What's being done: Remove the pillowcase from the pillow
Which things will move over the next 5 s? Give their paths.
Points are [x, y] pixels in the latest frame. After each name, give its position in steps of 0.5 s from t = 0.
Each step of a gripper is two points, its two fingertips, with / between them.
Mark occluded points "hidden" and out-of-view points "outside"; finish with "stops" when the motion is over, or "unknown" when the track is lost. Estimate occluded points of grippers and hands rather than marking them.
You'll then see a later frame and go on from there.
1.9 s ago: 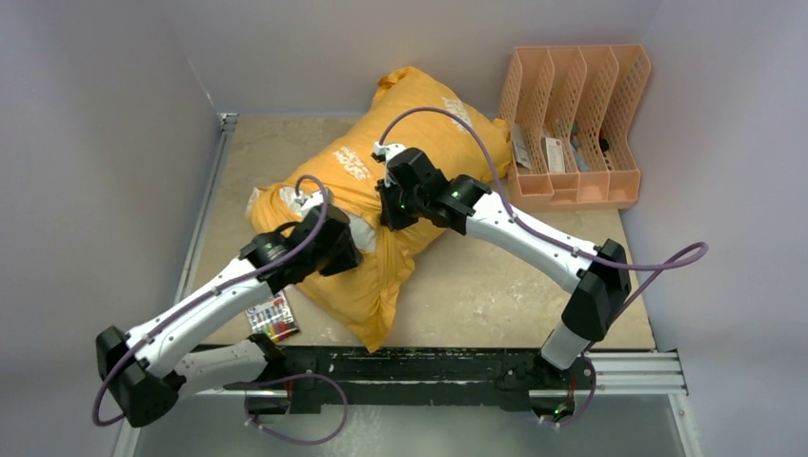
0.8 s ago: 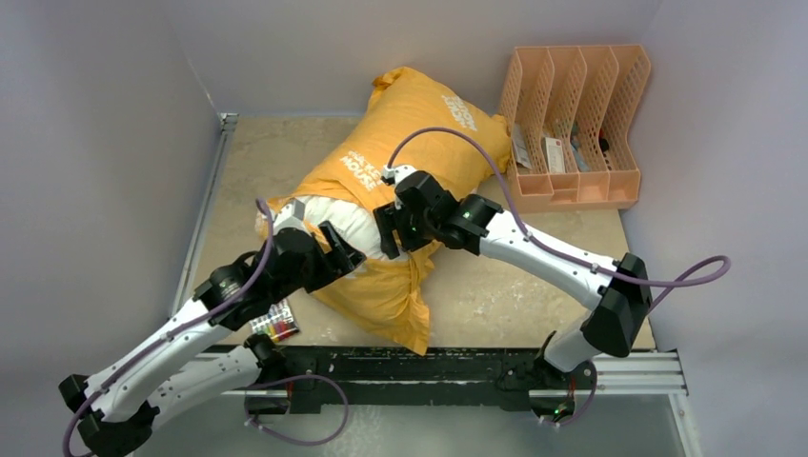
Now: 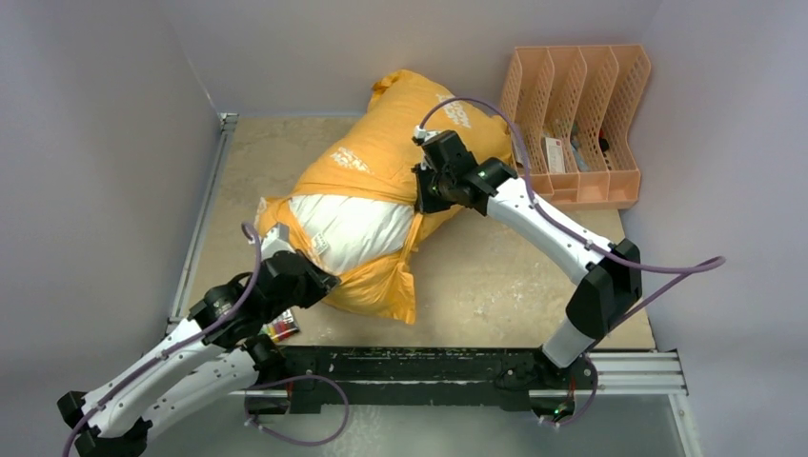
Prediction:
white pillow: [385, 193] [388, 197] [386, 197] [384, 193] [383, 189] [379, 185] [375, 181] [375, 180] [374, 180] [375, 183] [379, 186]
robot's left gripper: [337, 283]/[337, 282] [349, 286]/[350, 285] [351, 288]/[352, 287] [349, 278]/[350, 278] [338, 283]/[356, 273] [370, 286]/[383, 280] [375, 308]/[392, 306] [383, 284]/[402, 283] [382, 286]/[382, 286] [376, 311]/[383, 310] [366, 295]/[390, 291]
robot's right gripper: [420, 206]/[420, 206] [392, 230]/[414, 226] [356, 259]/[385, 261] [368, 213]/[368, 213] [365, 214]/[365, 214] [363, 214]/[363, 214] [361, 193]/[361, 193] [366, 195]/[366, 195] [365, 181]/[365, 181] [377, 184]/[377, 184] [379, 201]/[379, 201]

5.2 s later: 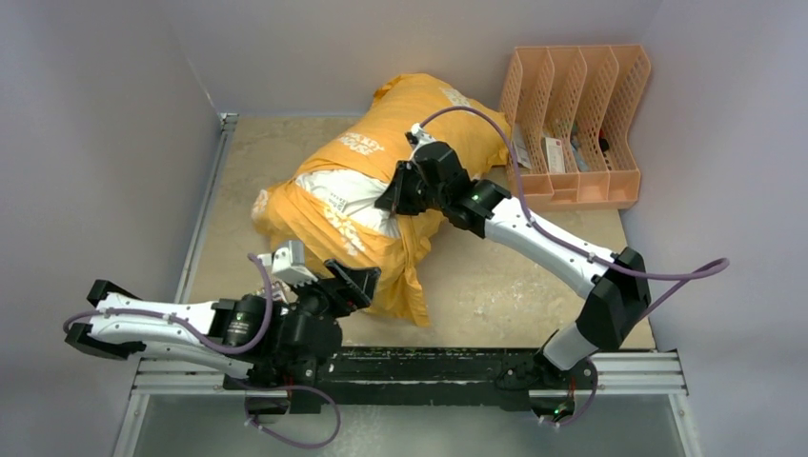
robot's left gripper: [350, 275]/[379, 268] [346, 248]/[369, 240] [350, 280]/[350, 280] [366, 280]/[367, 280] [370, 282]/[371, 282] [367, 288]/[368, 288] [380, 294]/[381, 294] [390, 294]/[410, 292] [376, 285]/[397, 279] [374, 292]/[375, 291] [372, 308]/[373, 308]
robot's right gripper: [379, 202]/[379, 202] [376, 207]/[376, 207] [359, 192]/[359, 192] [354, 202]/[354, 202] [359, 243]/[389, 235] [364, 235]/[364, 235] [359, 210]/[359, 210] [358, 211]/[358, 211] [355, 212]/[355, 212] [342, 200]/[342, 200] [355, 195]/[355, 195]

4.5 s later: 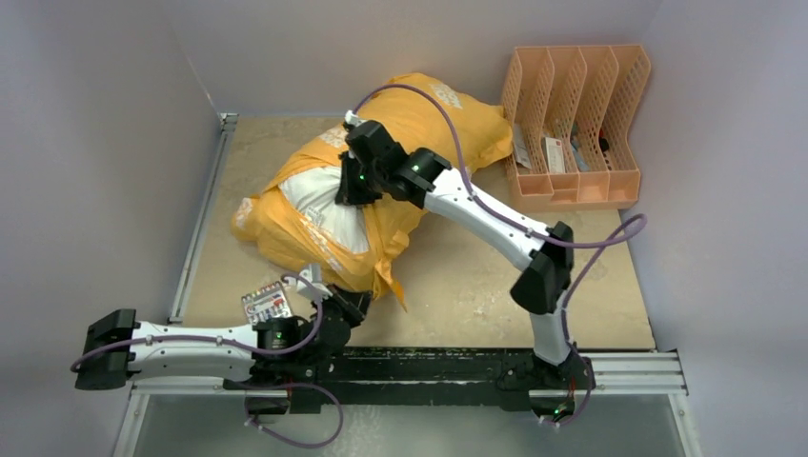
orange pillowcase: [372, 181] [376, 185] [381, 188] [386, 186] [386, 186] [386, 185] [387, 184] [388, 183] [390, 181] stops
white pillow: [371, 183] [375, 189] [379, 193] [384, 192] [384, 192] [384, 192] [385, 191] [386, 190] stops
robot's left gripper: [373, 296]/[374, 296] [373, 308]/[373, 307] [371, 310]/[372, 310] [369, 312]/[370, 312] [370, 311]/[370, 311] [370, 315]/[371, 315] [370, 314]/[380, 312] [371, 294]/[397, 292] [348, 272]/[378, 262] [377, 277]/[378, 277] [365, 295]/[365, 295]
robot's right gripper: [339, 196]/[339, 196] [357, 193]/[357, 193] [377, 224]/[380, 223] [354, 255]/[380, 249] [355, 289]/[392, 279] [373, 252]/[373, 252] [378, 233]/[378, 233] [388, 239]/[388, 239] [392, 236]/[392, 236] [392, 235]/[392, 235] [390, 248]/[410, 242]

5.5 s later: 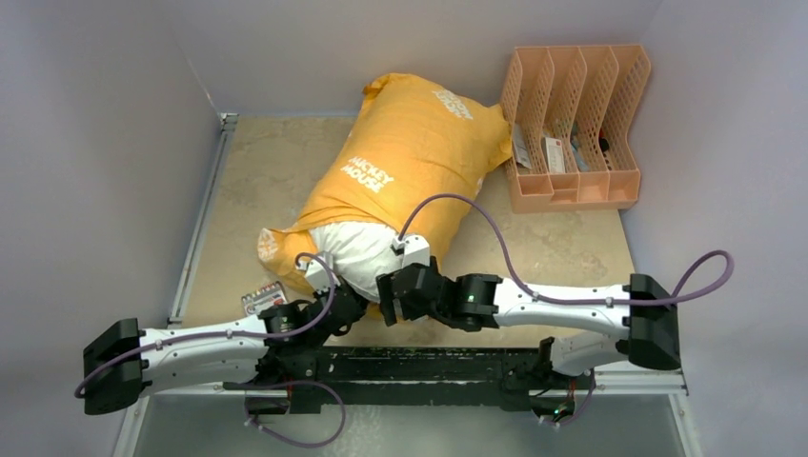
orange pillowcase: [394, 181] [403, 187] [414, 192] [417, 193] [417, 193] [414, 194] [411, 196] [410, 198] [409, 195] [411, 183] [418, 177]
white pillow: [391, 192] [403, 195] [416, 197] [419, 199] [418, 201] [415, 202] [411, 204] [410, 205] [409, 199] [411, 187] [420, 182]
robot's left gripper: [367, 295]/[368, 295] [374, 282]/[375, 282] [361, 288]/[379, 283] [355, 284]/[371, 280] [359, 284]/[360, 284] [357, 285]/[358, 284] [348, 284]/[350, 283] [336, 284]/[338, 284] [337, 282]/[339, 282] [340, 264]/[341, 263] [336, 277]/[341, 275]
robot's right gripper: [382, 307]/[412, 294] [403, 222]/[403, 222] [466, 271]/[466, 271] [464, 281]/[466, 282] [409, 247]/[435, 237] [387, 277]/[412, 259] [436, 210]/[436, 210] [373, 271]/[397, 246] [387, 272]/[393, 258] [410, 208]/[410, 208] [439, 204]/[439, 204]

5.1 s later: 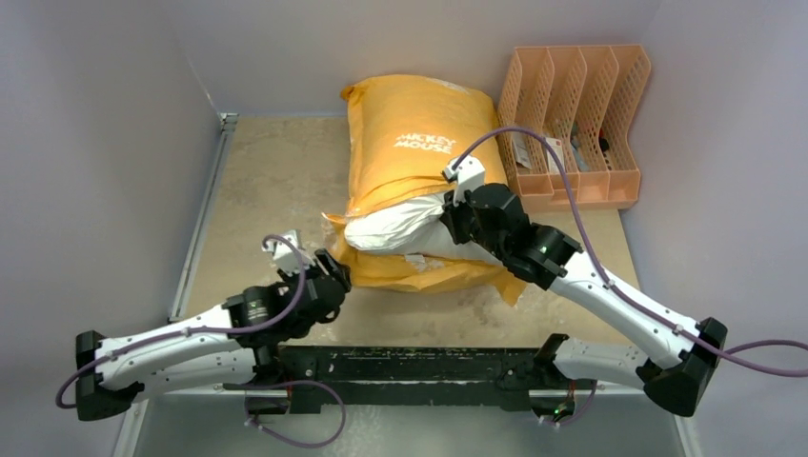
white pillow: [422, 181] [425, 186] [429, 192] [433, 198] stops
robot's left gripper: [326, 274]/[346, 266] [352, 240]/[382, 240] [372, 224]/[373, 224] [373, 247]/[374, 247] [372, 246]/[373, 246] [363, 244]/[371, 244] [362, 253]/[379, 255] [370, 254]/[371, 254] [359, 225]/[360, 225] [324, 226]/[336, 224] [349, 244]/[365, 243]
robot's right gripper: [444, 213]/[444, 213] [453, 242]/[453, 242] [450, 253]/[450, 253] [427, 265]/[446, 244] [378, 302]/[384, 268] [383, 257]/[383, 257] [402, 270]/[402, 270] [407, 275]/[407, 275] [398, 307]/[398, 307] [398, 285]/[398, 285] [396, 273]/[396, 273]

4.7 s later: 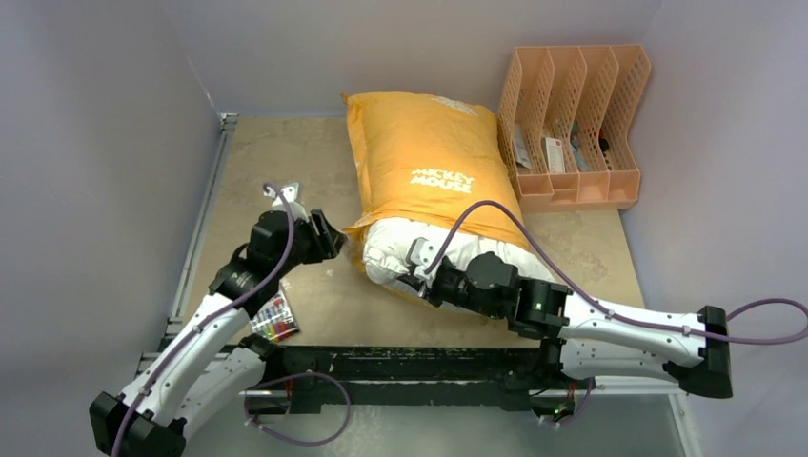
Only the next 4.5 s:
orange pillowcase: [428, 174] [430, 170] [424, 176] [417, 181] [412, 185] [412, 185] [411, 184] [406, 185] [401, 185] [396, 186]
white pillow: [434, 199] [436, 198] [426, 204] [416, 210] [409, 215] [405, 214] [394, 211] [385, 206] [377, 201] [370, 197]
robot's left gripper: [329, 239]/[345, 237] [368, 239]/[376, 238] [352, 224]/[352, 224] [331, 231]/[342, 227] [281, 254]/[299, 240] [309, 252]/[331, 241] [298, 247]/[321, 237] [288, 273]/[315, 260] [307, 289]/[308, 289] [288, 274]/[289, 274]
robot's right gripper: [396, 273]/[396, 273] [397, 275]/[397, 275] [397, 271]/[397, 271] [385, 261]/[385, 261] [361, 263]/[383, 234] [461, 283]/[493, 276] [353, 304]/[373, 289] [359, 268]/[383, 249] [330, 291]/[353, 271] [355, 257]/[355, 257]

